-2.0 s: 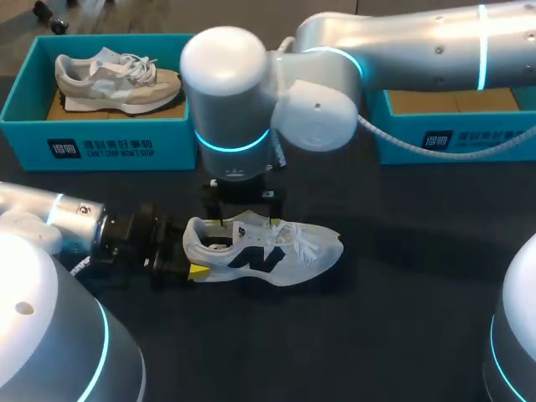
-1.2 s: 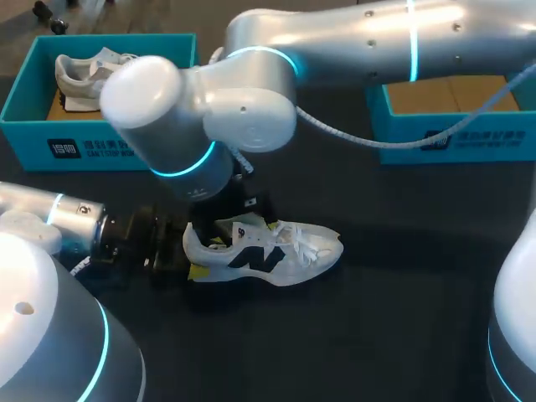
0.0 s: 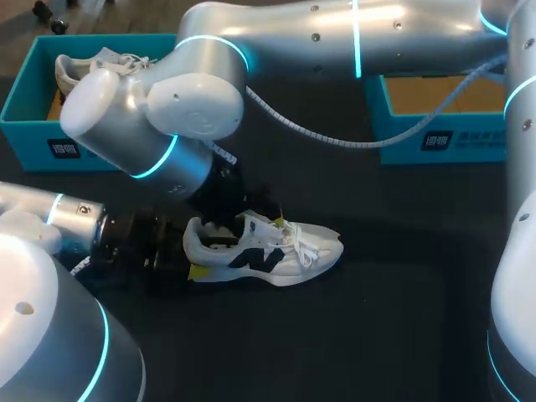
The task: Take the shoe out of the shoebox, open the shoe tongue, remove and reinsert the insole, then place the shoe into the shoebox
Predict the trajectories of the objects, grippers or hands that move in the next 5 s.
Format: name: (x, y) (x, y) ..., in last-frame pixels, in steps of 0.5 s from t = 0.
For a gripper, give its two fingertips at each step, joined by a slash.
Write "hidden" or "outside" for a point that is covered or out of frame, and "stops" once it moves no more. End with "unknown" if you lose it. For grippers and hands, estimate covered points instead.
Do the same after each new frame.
robot's right gripper: (259, 237)/(282, 226) (281, 228)/(282, 228) (299, 226)/(300, 226) (310, 234)/(322, 229) (310, 244)/(344, 232) (304, 239)/(344, 226) (292, 217)/(334, 204) (256, 201)/(298, 183) (219, 220)/(252, 188) (212, 232)/(216, 222) (209, 236)/(209, 236)

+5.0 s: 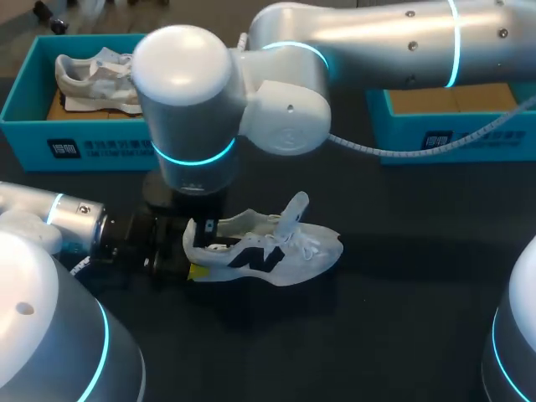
black insole: (262, 252) (262, 252) (262, 252) (262, 252) (262, 252) (262, 252) (262, 252) (262, 252) (262, 252) (262, 248) (260, 240)
robot's right gripper: (209, 236)/(209, 236) (220, 239)/(220, 239) (220, 237)/(220, 237) (228, 233)/(228, 233) (240, 244)/(240, 244) (241, 243)/(241, 239) (240, 246)/(241, 236) (242, 252)/(243, 244) (241, 248)/(241, 248) (246, 234)/(246, 234) (250, 221)/(250, 221)

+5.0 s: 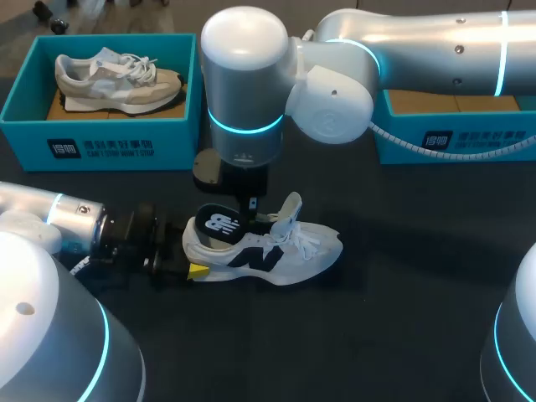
black insole: (260, 240) (250, 235) (236, 237) (237, 236) (237, 235) (238, 234) (238, 234) (238, 234) (228, 225) (204, 195) (188, 162)
robot's right gripper: (250, 221)/(250, 221) (235, 217)/(235, 217) (220, 221)/(220, 221) (217, 229)/(219, 208) (222, 222)/(229, 203) (214, 233)/(221, 216) (214, 237)/(217, 228) (212, 236)/(214, 231) (205, 224)/(205, 223) (176, 184)/(176, 183) (162, 146)/(162, 145)

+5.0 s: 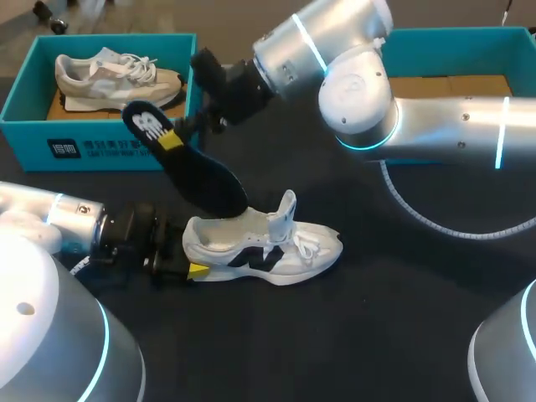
black insole: (188, 162) (181, 116) (181, 115) (196, 93) (214, 61) (232, 56) (239, 56) (245, 54) (275, 65) (289, 79) (303, 102)
robot's right gripper: (162, 146)/(162, 145) (158, 101)/(158, 100) (157, 99)/(157, 98) (173, 75)/(173, 75) (188, 29)/(188, 29) (212, 21)/(212, 21) (211, 21)/(211, 21) (217, 15)/(217, 15) (254, 19)/(254, 20) (266, 27)/(266, 28) (289, 53)/(289, 53)

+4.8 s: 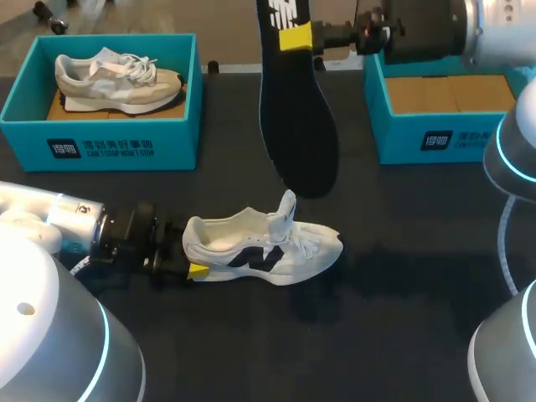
black insole: (296, 90) (314, 119) (324, 143) (322, 153) stops
robot's left gripper: (212, 238)/(208, 268) (212, 238)/(208, 268) (212, 238)/(208, 268) (212, 238)/(208, 268) (211, 239)/(206, 270) (204, 238)/(199, 270) (199, 230)/(195, 262) (195, 224)/(191, 257) (194, 228)/(192, 262) (194, 223)/(196, 259) (195, 218)/(196, 256)
robot's right gripper: (279, 41)/(279, 42) (301, 74)/(302, 75) (312, 102)/(312, 102) (310, 112)/(310, 113) stops

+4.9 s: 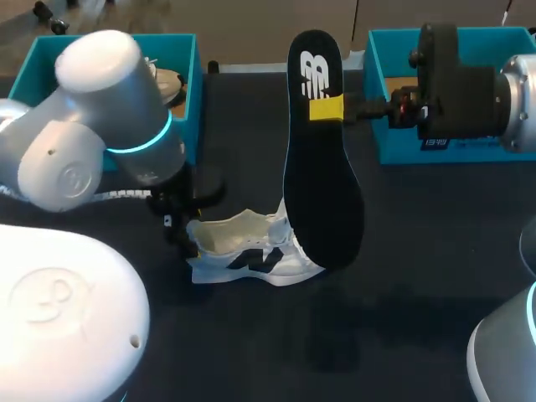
white sneaker with black logo: (261, 250) (261, 250) (261, 250) (261, 250) (261, 250) (261, 251) (260, 253) (258, 255) (254, 252) (250, 248) (265, 248)
robot's left gripper: (195, 218)/(196, 256) (192, 217)/(194, 256) (202, 210)/(203, 249) (219, 192)/(219, 231) (239, 199)/(240, 232) (247, 221)/(247, 237) (251, 236)/(251, 237) (256, 236)/(255, 237) (254, 235)/(253, 235) (255, 233)/(253, 233) (272, 232)/(270, 232)

